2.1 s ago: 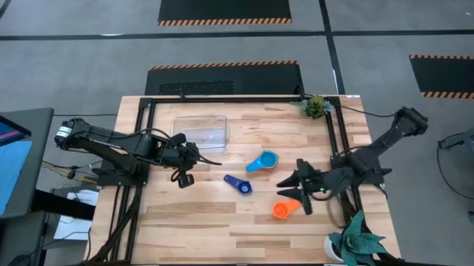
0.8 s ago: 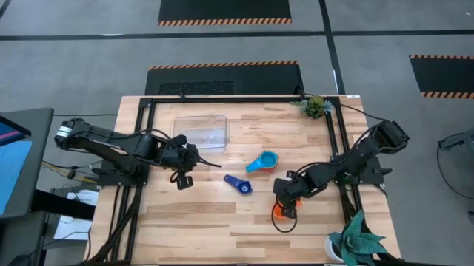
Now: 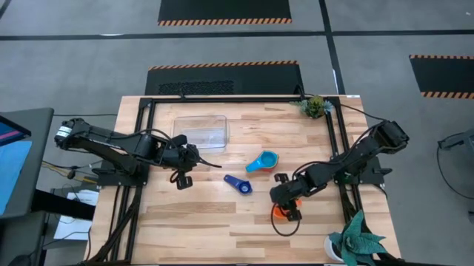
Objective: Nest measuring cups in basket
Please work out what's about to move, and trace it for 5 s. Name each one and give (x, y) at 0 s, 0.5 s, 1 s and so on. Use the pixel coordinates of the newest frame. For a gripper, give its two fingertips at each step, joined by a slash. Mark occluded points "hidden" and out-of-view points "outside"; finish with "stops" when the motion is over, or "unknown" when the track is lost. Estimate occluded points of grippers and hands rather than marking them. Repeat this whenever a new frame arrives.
orange measuring cup: (286, 208) (286, 208) (278, 199) (271, 191) (268, 180) (272, 169) (270, 164) (268, 164) stops
robot's left gripper: (196, 165)/(196, 165) (196, 165)/(196, 165) (196, 165)/(196, 165) (196, 163)/(196, 163) (197, 160)/(197, 160) (197, 153)/(197, 153) stops
robot's right gripper: (277, 209)/(275, 202) (279, 209)/(277, 203) (271, 206)/(271, 205) (265, 195)/(265, 195) (267, 171)/(267, 171) (275, 162)/(275, 162) (274, 156)/(274, 156) (270, 155)/(274, 157) (268, 158)/(275, 161) (259, 175)/(265, 173) (270, 184)/(273, 182)

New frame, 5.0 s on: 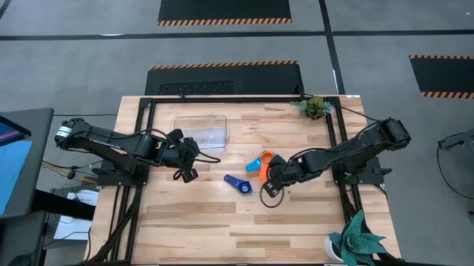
dark blue measuring cup: (238, 184) (238, 184) (238, 184) (238, 184) (238, 184) (238, 184) (238, 184) (238, 184) (239, 184) (246, 176) (256, 164)
robot's left gripper: (197, 155)/(197, 155) (197, 155)/(197, 155) (197, 155)/(197, 155) (198, 159)/(198, 159) (206, 160)/(206, 160) (195, 156)/(195, 156) stops
robot's right gripper: (270, 184)/(273, 182) (266, 183)/(266, 183) (255, 175)/(256, 174) (250, 191)/(250, 190) (249, 198)/(249, 195) (242, 198)/(242, 190) (242, 199)/(242, 190) (244, 198)/(244, 190) (246, 197)/(246, 192) (249, 192)/(249, 192) (270, 167)/(270, 167)

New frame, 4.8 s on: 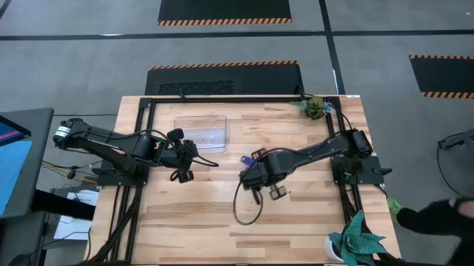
dark blue measuring cup: (255, 166) (259, 159) (263, 150) (263, 152) (262, 157) stops
robot's right gripper: (265, 175)/(264, 174) (270, 164)/(270, 163) (273, 156)/(273, 156) (276, 159)/(275, 159) (273, 162)/(273, 162) (276, 164)/(274, 162) (276, 162)/(274, 160) (277, 155)/(275, 153) (257, 153)/(257, 150) (249, 146)/(249, 144) (251, 153)/(251, 152)

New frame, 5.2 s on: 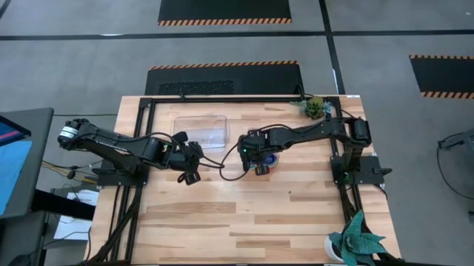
orange measuring cup: (263, 160) (263, 160) (263, 160) (263, 160) (263, 160) (263, 160) (263, 160) (261, 161) (247, 166) (225, 178) (219, 181)
dark blue measuring cup: (261, 160) (261, 160) (261, 160) (261, 160) (261, 160) (261, 160) (261, 160) (260, 160) (247, 164) (224, 176) (218, 180)
nested measuring cups with light blue cup: (264, 161) (264, 161) (264, 161) (264, 161) (264, 161) (264, 161) (264, 161) (262, 162) (248, 167) (226, 179) (220, 182)
robot's left gripper: (199, 157)/(199, 157) (200, 157)/(200, 157) (200, 158)/(200, 158) (200, 158)/(200, 158) (208, 159)/(208, 159) (218, 157)/(218, 157) (193, 153)/(193, 153) (191, 154)/(191, 154) stops
robot's right gripper: (252, 156)/(252, 155) (250, 152)/(250, 151) (280, 159)/(281, 157) (292, 154)/(294, 153) (283, 158)/(285, 157) (287, 154)/(288, 153) (288, 159)/(288, 159) (279, 151)/(279, 151) (263, 160)/(263, 160) (241, 166)/(241, 166) (242, 167)/(242, 167)

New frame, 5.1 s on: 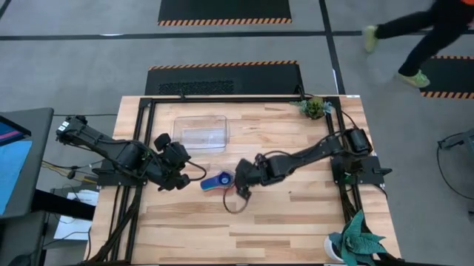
dark blue measuring cup: (218, 180) (217, 180) (212, 182) (213, 181) (213, 181) (213, 181) (213, 181) (213, 179) (212, 173) stops
robot's left gripper: (190, 157)/(190, 157) (190, 156)/(190, 156) (190, 156)/(190, 156) (190, 158)/(190, 158) (200, 176)/(200, 176) (222, 198)/(222, 200) (221, 197)/(221, 197) (206, 188)/(206, 188) (202, 175)/(202, 175) (204, 194)/(204, 194) (207, 185)/(207, 185)
robot's right gripper: (243, 175)/(243, 175) (239, 183)/(239, 183) (231, 176)/(231, 175) (250, 178)/(250, 178) (294, 177)/(295, 176) (302, 176)/(303, 175) stops

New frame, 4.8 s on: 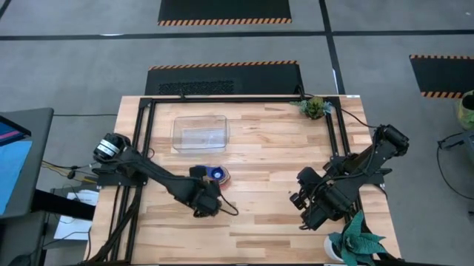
robot's left gripper: (206, 190)/(206, 190) (203, 184)/(203, 184) (205, 174)/(205, 174) (205, 189)/(205, 189) (207, 196)/(207, 198) (213, 188)/(210, 200) (221, 169)/(218, 180) (211, 198)/(210, 208) (204, 200)/(203, 207) (206, 175)/(206, 183) (207, 177)/(205, 185)

